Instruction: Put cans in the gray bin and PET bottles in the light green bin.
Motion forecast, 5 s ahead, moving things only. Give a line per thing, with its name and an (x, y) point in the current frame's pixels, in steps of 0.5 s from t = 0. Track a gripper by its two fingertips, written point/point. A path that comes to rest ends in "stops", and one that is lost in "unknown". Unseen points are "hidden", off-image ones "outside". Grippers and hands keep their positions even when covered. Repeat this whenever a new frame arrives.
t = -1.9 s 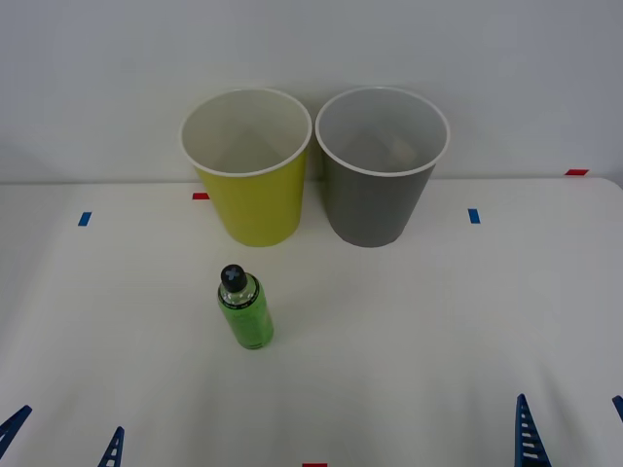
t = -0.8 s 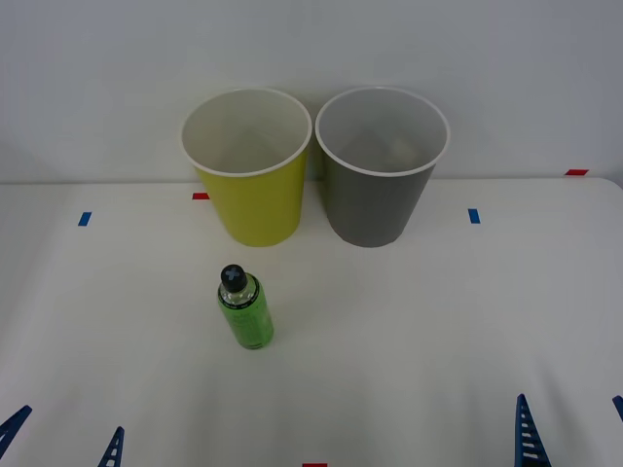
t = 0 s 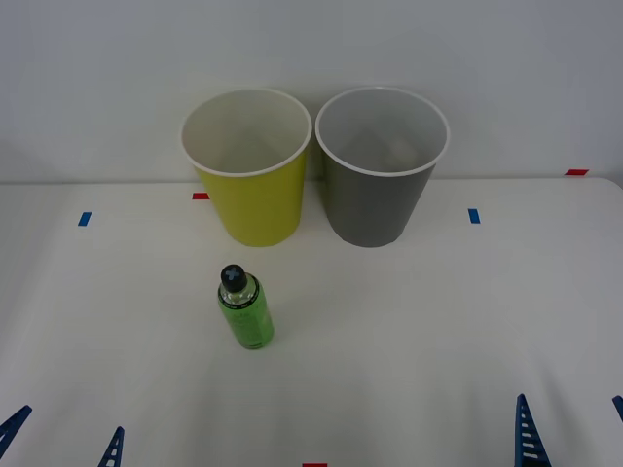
robot's left gripper: (116, 432)/(30, 412) (116, 432)/(30, 412) (117, 433)/(32, 412) (127, 448)/(47, 419) (156, 424)/(89, 385) (195, 400)/(139, 354) (236, 376)/(188, 327) (250, 347)/(204, 301) (264, 332)/(219, 287) (280, 323)/(235, 280) (290, 315)/(244, 273)

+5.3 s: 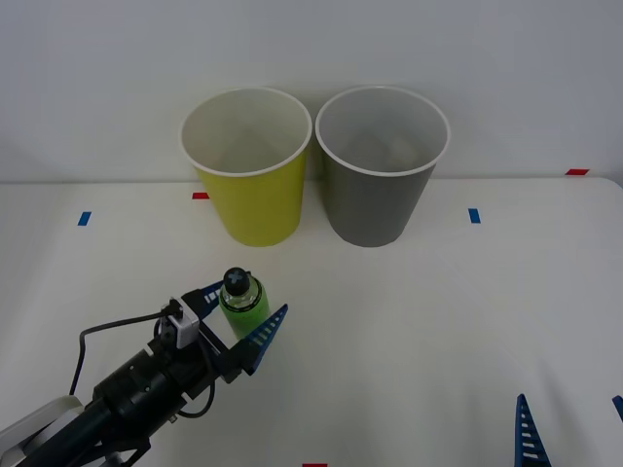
green PET bottle with black cap: (247, 310) (247, 308) (245, 303) (212, 274) (173, 236) (137, 188) (116, 119) (152, 62) (197, 28) (221, 21) (234, 61)
robot's left gripper: (284, 308)/(251, 277) (271, 297)/(263, 289) (269, 291)/(260, 282) (240, 260)/(229, 253) (196, 214)/(183, 208) (158, 175)/(143, 169) (144, 103)/(127, 96) (178, 44)/(163, 37) (224, 9)/(210, 5) (246, 7)/(233, 3) (252, 13)/(233, 8)

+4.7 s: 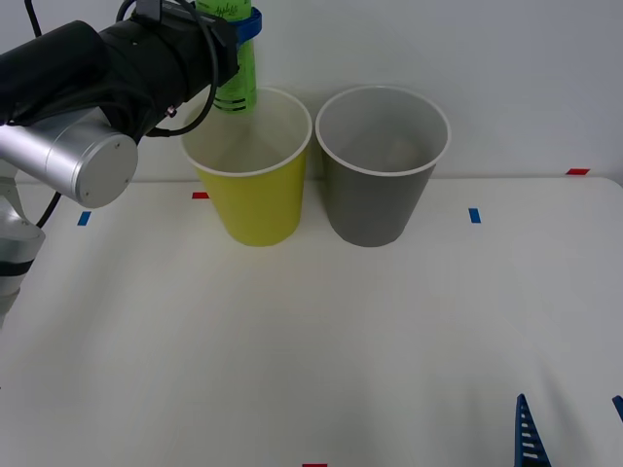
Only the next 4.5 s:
green PET bottle with black cap: (227, 24) (241, 93) (255, 161) (261, 189) stops
robot's left gripper: (248, 12)/(235, 8) (266, 17)/(219, 4) (253, 58)/(182, 33) (194, 146)/(116, 119) (167, 181)/(88, 154) (161, 253)/(87, 229) (159, 313)/(85, 289) (149, 379)/(75, 356) (128, 424)/(47, 409) (118, 443)/(34, 429)

